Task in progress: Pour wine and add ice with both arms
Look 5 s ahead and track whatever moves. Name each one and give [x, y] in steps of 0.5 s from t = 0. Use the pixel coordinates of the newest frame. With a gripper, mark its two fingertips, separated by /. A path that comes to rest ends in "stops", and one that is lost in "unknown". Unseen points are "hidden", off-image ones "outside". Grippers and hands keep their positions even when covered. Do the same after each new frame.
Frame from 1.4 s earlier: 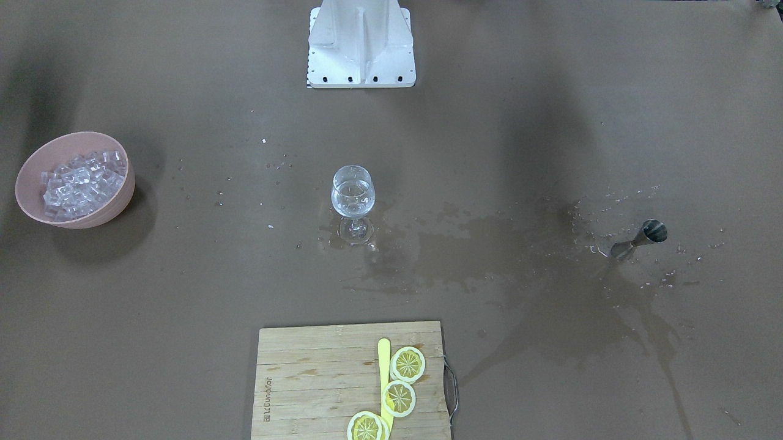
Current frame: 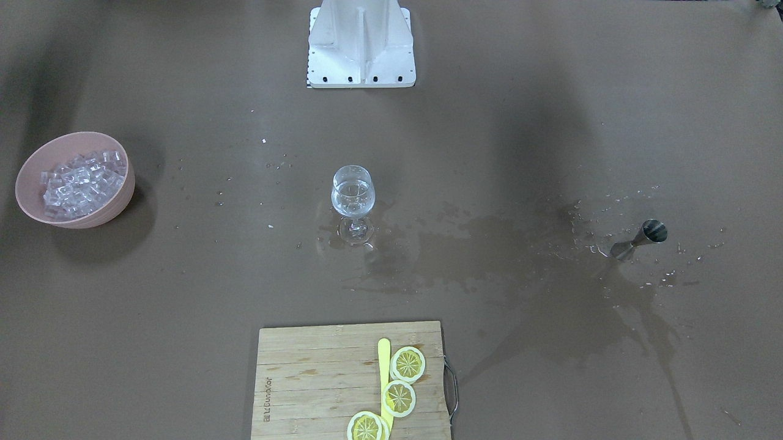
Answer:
robot's left gripper: outside outside outside outside outside outside/[744, 158] [767, 182]/[722, 170] [747, 191]/[700, 182] [737, 188]/[691, 181] [721, 193]/[674, 188] [699, 201]/[654, 197]

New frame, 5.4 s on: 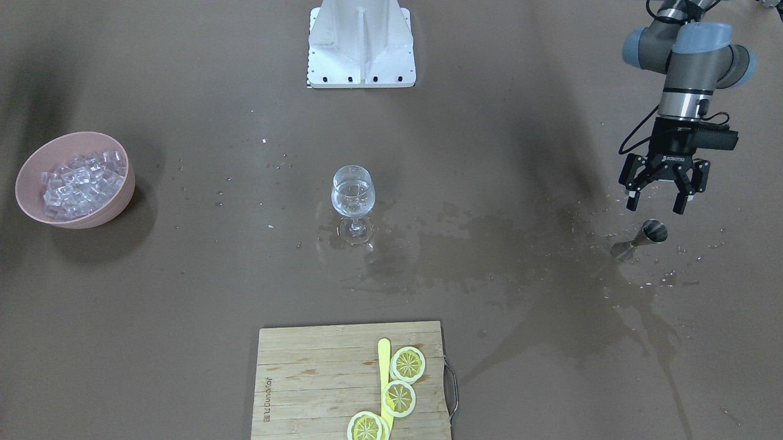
steel jigger: [639, 241] [639, 241] [639, 241] [639, 241] [639, 241] [639, 241] [639, 241] [634, 241] [627, 241] [619, 241] [611, 241]
robot's left gripper: [675, 214]/[632, 211] [675, 231]/[632, 229] [666, 243]/[624, 242] [655, 247]/[616, 246] [649, 249]/[618, 248] [643, 251]/[623, 250] [642, 251]/[622, 250] [638, 252]/[623, 251] [630, 250]/[621, 249] [616, 251]/[607, 249] [607, 252]/[598, 249]

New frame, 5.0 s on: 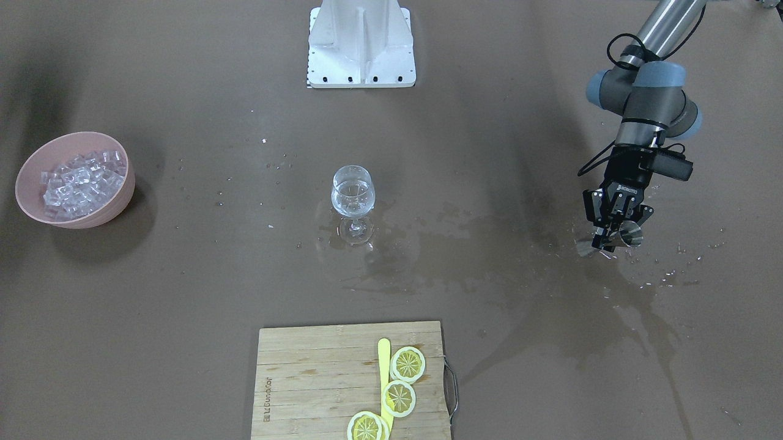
steel jigger: [611, 241] [608, 241] [605, 242] [595, 243] [552, 223] [506, 202] [464, 184] [439, 184] [415, 183] [392, 182] [389, 183]
robot's left gripper: [607, 252]/[597, 249] [604, 253]/[594, 250] [600, 255]/[589, 252] [589, 258]/[577, 254] [556, 253]/[544, 249] [496, 222]/[485, 217] [465, 199]/[455, 194] [448, 201]/[438, 197] [418, 196]/[409, 193] [398, 197]/[390, 195] [399, 199]/[392, 198]

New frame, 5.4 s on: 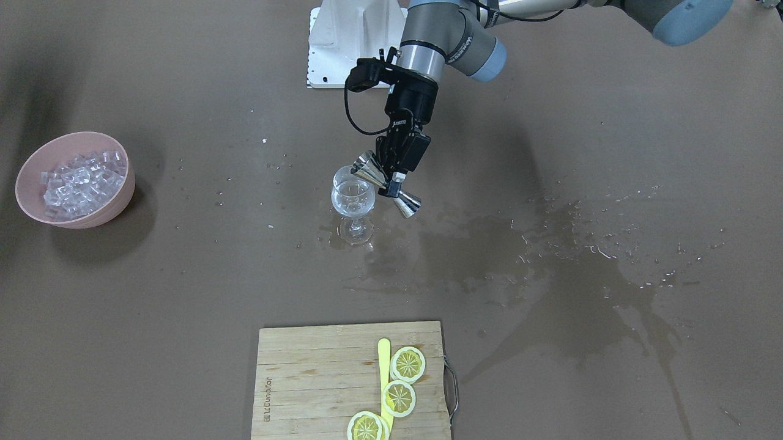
steel jigger: [385, 185] [388, 187] [390, 188] [392, 189] [391, 187] [388, 182] [391, 173] [424, 174] [513, 204] [603, 233] [656, 260]
robot's left gripper: [392, 198]/[386, 197] [390, 199]/[386, 199] [395, 201]/[393, 202] [397, 203]/[396, 203] [396, 199]/[396, 200] [390, 192]/[391, 194] [387, 183]/[389, 185] [420, 188]/[416, 190] [519, 225]/[507, 224] [616, 251]/[602, 250] [681, 280]/[668, 280]

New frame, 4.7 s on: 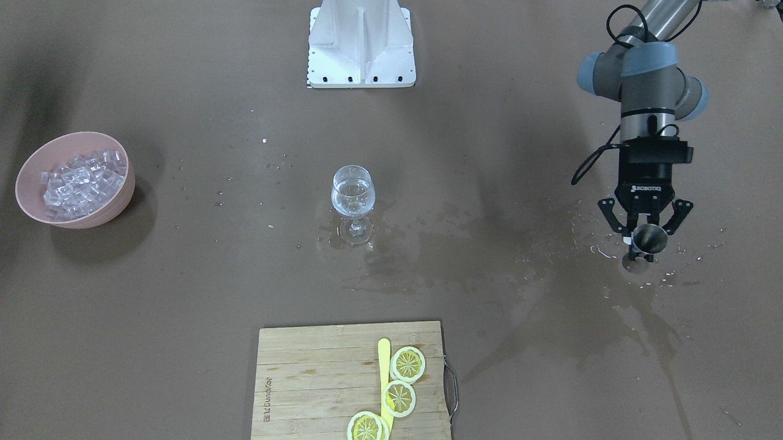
steel jigger: [645, 247] [666, 272] [687, 296] [697, 300] [705, 297] [712, 294] [713, 290] stops
robot's left gripper: [653, 264]/[640, 264] [685, 294]/[672, 294] [685, 311]/[675, 312] [700, 310]/[690, 312] [708, 307]/[699, 309] [713, 302]/[704, 304] [714, 301]/[705, 304] [722, 296]/[700, 302] [719, 276]/[681, 284] [727, 252]/[691, 255] [754, 227]/[717, 227]

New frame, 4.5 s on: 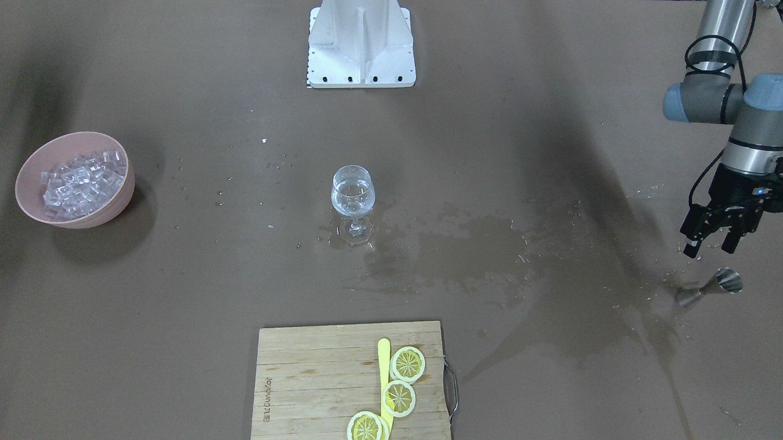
clear ice cube: [88, 171] [88, 171] [88, 171] [88, 171] [88, 171] [88, 171] [88, 171] [88, 171] [155, 166] [244, 160] [332, 153]
robot's left gripper: [724, 253]/[688, 257] [753, 230]/[716, 231] [760, 196]/[724, 192] outside/[766, 181] outside/[778, 181] outside/[780, 181] stops
robot's right gripper: outside outside outside [63, 150]/[15, 165] [100, 157]/[55, 171] [106, 161]/[65, 174] [105, 166]/[70, 177] [97, 170]/[86, 174] [142, 174]/[131, 179] [250, 157]/[238, 161] [340, 149]/[328, 152]

